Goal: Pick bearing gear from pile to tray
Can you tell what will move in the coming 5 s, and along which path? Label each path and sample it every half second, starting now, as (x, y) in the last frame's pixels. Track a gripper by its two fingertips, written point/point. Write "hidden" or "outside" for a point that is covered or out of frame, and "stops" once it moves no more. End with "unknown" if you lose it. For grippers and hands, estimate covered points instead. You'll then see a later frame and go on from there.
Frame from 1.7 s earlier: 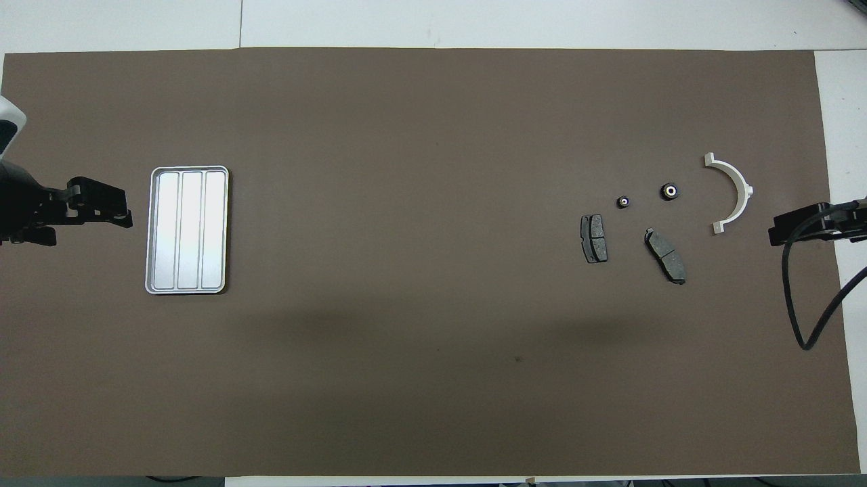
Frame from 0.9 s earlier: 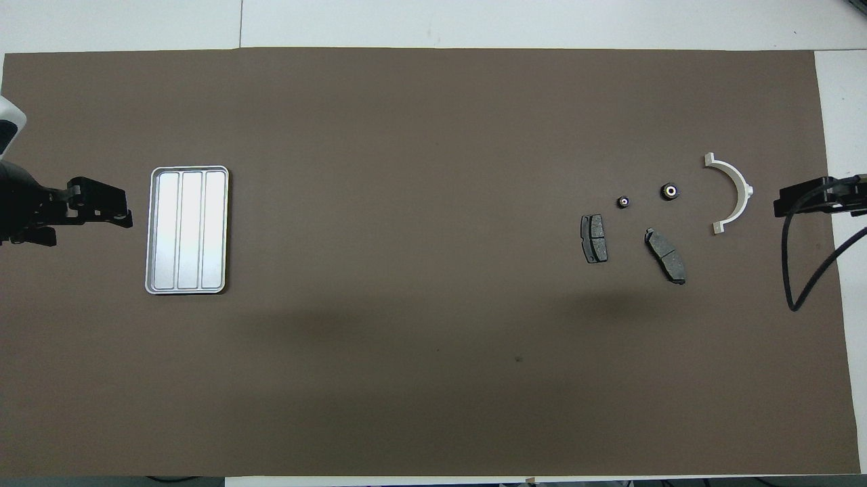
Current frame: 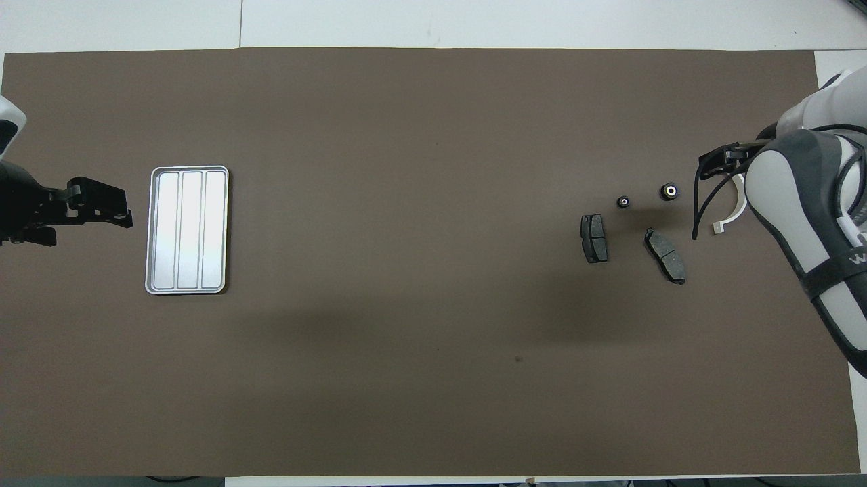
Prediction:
robot's right gripper: (759, 172)/(705, 173) (723, 167)/(673, 170) (704, 168)/(657, 171) (692, 169)/(646, 173) (693, 179)/(647, 183) (692, 187)/(650, 191) (679, 191)/(655, 193) (675, 189)/(658, 190) (657, 153)/(638, 155) (500, 196)/(478, 197) (437, 245)/(418, 246)

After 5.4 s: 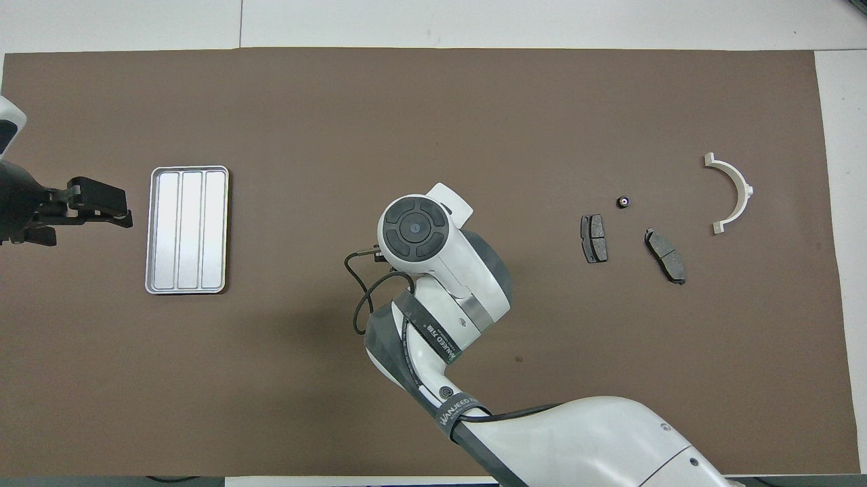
robot's left gripper: (123, 218)/(50, 235) (123, 218)/(50, 235) (123, 217)/(50, 235) (125, 218)/(52, 235) (134, 212)/(63, 237) (234, 210)/(171, 233) (339, 197)/(289, 220) (409, 209)/(365, 230) (435, 230)/(393, 254) (436, 239)/(395, 261) (435, 239)/(396, 263)
robot's right gripper: (429, 253)/(411, 254) (434, 260)/(417, 261) (444, 256)/(414, 258) (575, 166)/(526, 169) (637, 153)/(594, 159) (669, 164)/(627, 171) (658, 177)/(618, 184) (655, 183)/(615, 190) (652, 188)/(614, 195) (647, 189)/(609, 196) (646, 192)/(608, 199)

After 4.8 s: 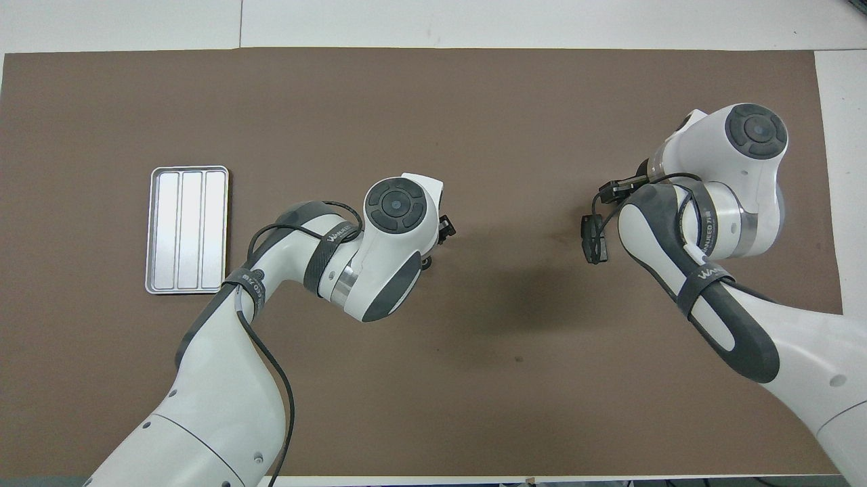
larger black bearing gear: (423, 261) (423, 261) hidden hidden hidden hidden (302, 228) (227, 232) (203, 248) (202, 258) (201, 264)
robot's left gripper: (436, 238)/(396, 261) (435, 239)/(396, 263) (439, 241)/(400, 265) (437, 244)/(405, 264) (431, 246)/(415, 256) (407, 241)/(392, 251) (303, 215)/(284, 223) (230, 222)/(211, 226) (210, 239)/(191, 241) (207, 249)/(189, 251) (208, 254)/(191, 256)
robot's right gripper: (647, 190)/(609, 197) (645, 197)/(608, 204) (644, 201)/(607, 208) (631, 204)/(616, 207) (630, 200)/(619, 202) (639, 177)/(628, 179) (609, 174)/(596, 175) (490, 231)/(477, 231) (441, 272)/(428, 271) (431, 273)/(419, 272) (435, 277)/(423, 276)

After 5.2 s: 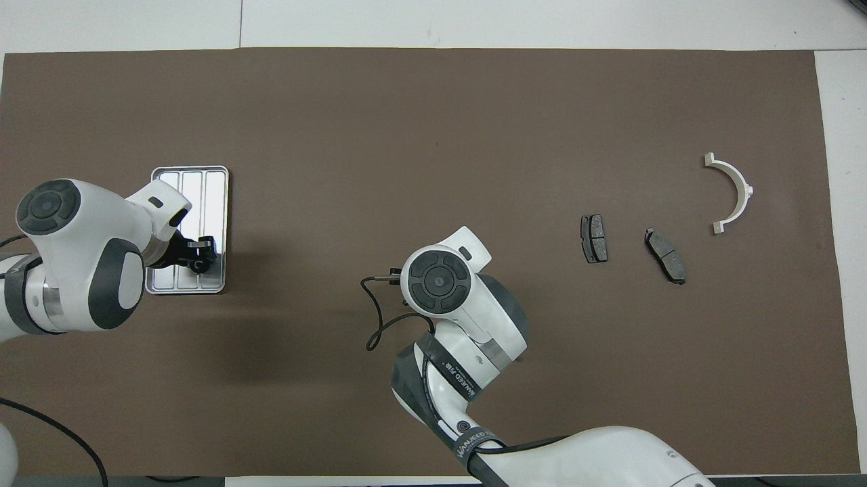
robot's left gripper: (208, 254)/(184, 258) (214, 235)/(166, 241) (260, 219)/(213, 233) (357, 217)/(310, 242) (434, 234)/(392, 257) (444, 246)/(403, 270) (446, 255)/(406, 278) (447, 257)/(409, 280) (443, 262)/(419, 277) (436, 266)/(426, 272) (410, 250)/(400, 257)
robot's right gripper: (436, 278)/(425, 277) (441, 279)/(422, 277) (475, 245)/(435, 239) (622, 166)/(575, 166) (771, 174)/(702, 177) (821, 183)/(748, 187) (845, 195)/(768, 200) (850, 212)/(775, 216) (849, 220)/(774, 223) stops

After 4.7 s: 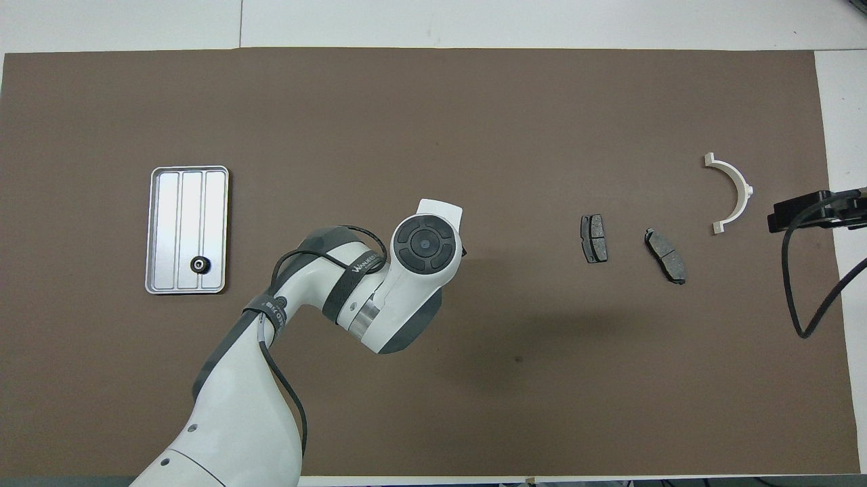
smaller black bearing gear: hidden hidden (283, 210) (210, 193) (189, 195) (180, 207) stops
robot's left gripper: (434, 266)/(424, 272) (385, 235)/(375, 241) (285, 204)/(273, 210) (203, 184)/(190, 188) (186, 187)/(174, 190) (182, 203)/(170, 207) (184, 206)/(169, 210) (180, 183)/(133, 196) (128, 193)/(66, 209) (105, 209)/(36, 227) (106, 221)/(36, 238)

